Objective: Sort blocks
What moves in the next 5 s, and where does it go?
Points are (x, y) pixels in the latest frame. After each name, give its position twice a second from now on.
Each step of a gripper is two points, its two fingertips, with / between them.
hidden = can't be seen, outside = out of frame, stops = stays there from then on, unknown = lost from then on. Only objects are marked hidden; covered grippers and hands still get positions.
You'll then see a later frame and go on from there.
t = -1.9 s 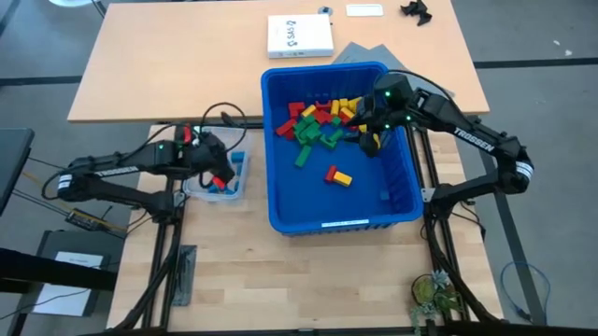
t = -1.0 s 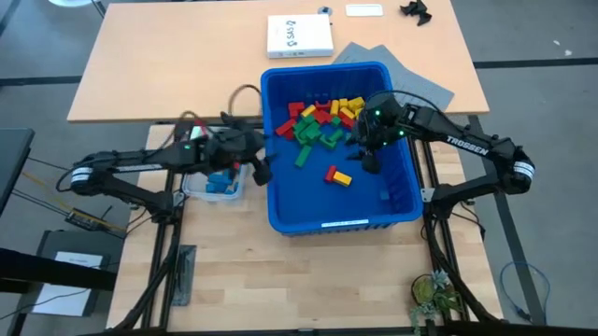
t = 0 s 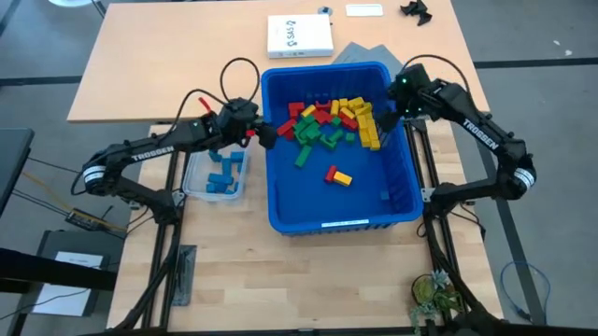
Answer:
red cylinder block: (330, 174) (330, 174) (330, 174) (330, 174) (330, 174) (330, 173) (330, 173) (330, 171) (327, 168) (319, 162) (312, 155)
robot's left gripper: (259, 116)/(273, 124) (264, 123)/(278, 130) (279, 113)/(289, 127) (302, 180)/(301, 199) (300, 213)/(298, 230) (301, 218)/(299, 236) (304, 220)/(304, 228) (303, 210)/(303, 217) (299, 188)/(299, 196) (299, 186)/(299, 194) (294, 209)/(294, 216)
robot's right gripper: (383, 114)/(396, 105) (388, 122)/(400, 115) (385, 118)/(394, 108) (384, 181)/(382, 169) (383, 220)/(380, 206) (385, 227)/(383, 212) (381, 225)/(380, 216) (388, 215)/(387, 209) (388, 193)/(387, 187) (388, 192)/(387, 186) (378, 219)/(377, 212)

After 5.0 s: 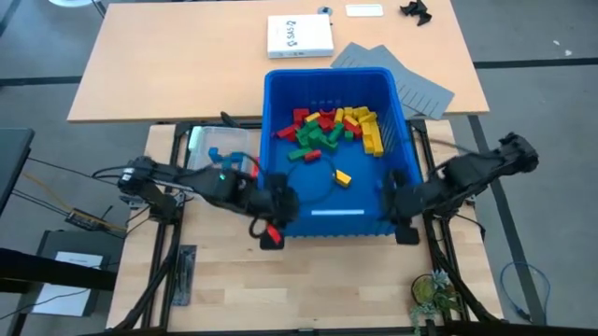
blue block: (379, 185) (375, 188) (375, 189) (375, 189) (375, 189) (375, 189) hidden hidden hidden (355, 157) (347, 148)
robot's left gripper: (294, 209)/(294, 216) (295, 225)/(294, 233) (295, 213)/(293, 229) (287, 151)/(289, 167) (293, 126)/(295, 140) (294, 115)/(297, 128) (293, 122)/(296, 135) (297, 129)/(299, 142) (298, 129)/(300, 141) (305, 131)/(307, 144) (334, 133)/(333, 149)
robot's right gripper: (378, 219)/(377, 212) (372, 235)/(371, 228) (380, 237)/(375, 219) (366, 182)/(366, 164) (350, 162)/(350, 146) (338, 159)/(339, 146) (361, 181)/(360, 170) (377, 197)/(374, 187) (376, 192)/(374, 185) (354, 172)/(354, 164) (341, 140)/(341, 134)

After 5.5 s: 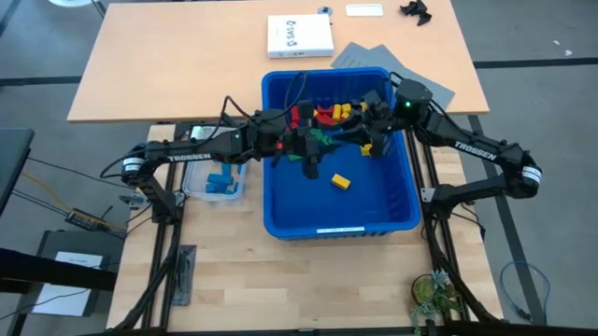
blue block: (336, 136) (329, 130) (319, 115) hidden hidden (217, 178) stops
robot's left gripper: (340, 127)/(340, 144) (340, 127)/(340, 138) (311, 109)/(316, 120) (256, 123)/(262, 131) (222, 129)/(228, 136) (218, 136)/(229, 147) (276, 132)/(282, 148) (292, 160)/(295, 177) (301, 201)/(300, 219) (302, 219)/(300, 236) (301, 222)/(299, 237)
robot's right gripper: (333, 136)/(330, 131) (334, 136)/(329, 128) (356, 123)/(348, 105) (346, 125)/(349, 107) (347, 133)/(351, 116) (348, 132)/(353, 115) (350, 159)/(350, 141) (358, 187)/(355, 169) (378, 226)/(374, 207) (384, 233)/(383, 212) (383, 232)/(382, 216)

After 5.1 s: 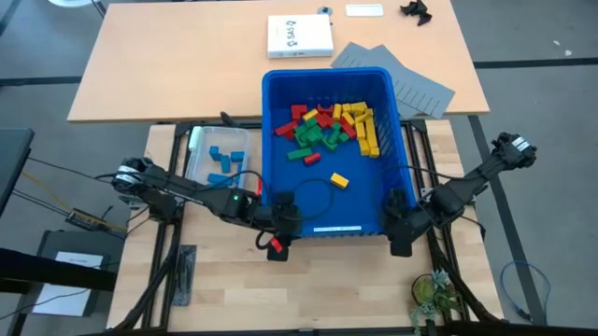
large blue plastic bin: (336, 152) (338, 153) (340, 149) (341, 144) (341, 141) (340, 141) (334, 143) stops
green block: (330, 144) (330, 146) (331, 143) (331, 139) (329, 137) (330, 137) (328, 136) (326, 132) stops
red cylinder block: (312, 159) (312, 159) (312, 155) (313, 148) (311, 144) (312, 144) (311, 145) (310, 147) (315, 158) (319, 165) hidden
yellow rectangular block: (339, 180) (341, 181) (343, 176) (345, 162) (347, 139) (348, 134) (348, 133) (345, 130) stops
robot's left gripper: (301, 223)/(300, 237) (300, 219)/(299, 227) (302, 193)/(302, 202) (304, 161)/(305, 171) (303, 148)/(305, 158) (304, 159)/(306, 169) (303, 192)/(304, 201) (304, 203)/(304, 209) (307, 196)/(308, 206) (307, 173)/(307, 186) (299, 159)/(301, 170)
robot's right gripper: (379, 232)/(379, 219) (381, 228)/(380, 222) (389, 209)/(388, 203) (392, 175)/(392, 168) (393, 164)/(393, 158) (391, 172)/(391, 166) (379, 203)/(379, 197) (373, 215)/(372, 209) (378, 220)/(377, 207) (366, 182)/(370, 162) (353, 161)/(356, 144)

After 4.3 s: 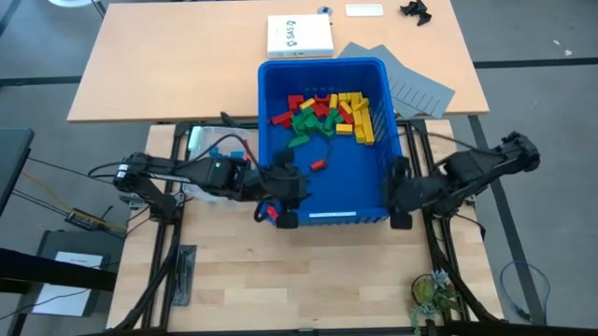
green block: (325, 131) (325, 131) (325, 131) (325, 131) hidden (324, 131) (321, 134) (317, 141) (317, 140) (319, 138) (322, 131)
red cylinder block: (319, 165) hidden hidden (346, 209) stops
robot's left gripper: (310, 182)/(311, 194) (296, 160)/(298, 172) (302, 148)/(305, 158) (301, 126)/(305, 135) (298, 126)/(303, 135) (299, 126)/(303, 134) (299, 126)/(303, 135) (299, 126)/(304, 135) (299, 126)/(304, 135) (299, 126)/(304, 135) (303, 130)/(308, 138)
robot's right gripper: (376, 204)/(376, 186) (354, 164)/(357, 146) (345, 149)/(350, 134) (324, 154)/(326, 141) (324, 131)/(329, 120) (323, 131)/(328, 122) (326, 139)/(329, 132) (328, 143)/(328, 143) (317, 138)/(322, 130) (320, 145)/(323, 141) (320, 138)/(321, 132)

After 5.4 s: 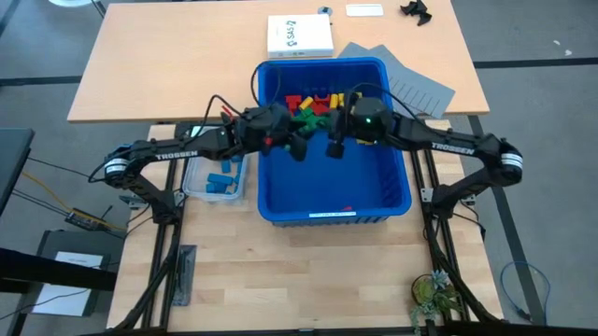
green block: (320, 121) (320, 121) (321, 123) (321, 124) (319, 127) (317, 124) (289, 109) hidden hidden hidden (218, 171)
robot's left gripper: (307, 123)/(315, 132) (309, 118)/(317, 126) (307, 119)/(315, 127) (311, 117)/(318, 126) (317, 123)/(321, 132) (316, 121)/(318, 128) (277, 111)/(283, 117) (221, 139)/(229, 144) (225, 134)/(238, 143) (251, 114)/(263, 125) (252, 114)/(264, 124)
robot's right gripper: (317, 122)/(319, 115) (315, 124)/(318, 116) (318, 125)/(320, 117) (317, 127)/(320, 118) (315, 131)/(318, 123) (317, 133)/(324, 115) (339, 135)/(345, 117) (336, 136)/(341, 121) (324, 143)/(328, 130) (311, 131)/(319, 120) (301, 133)/(308, 123)

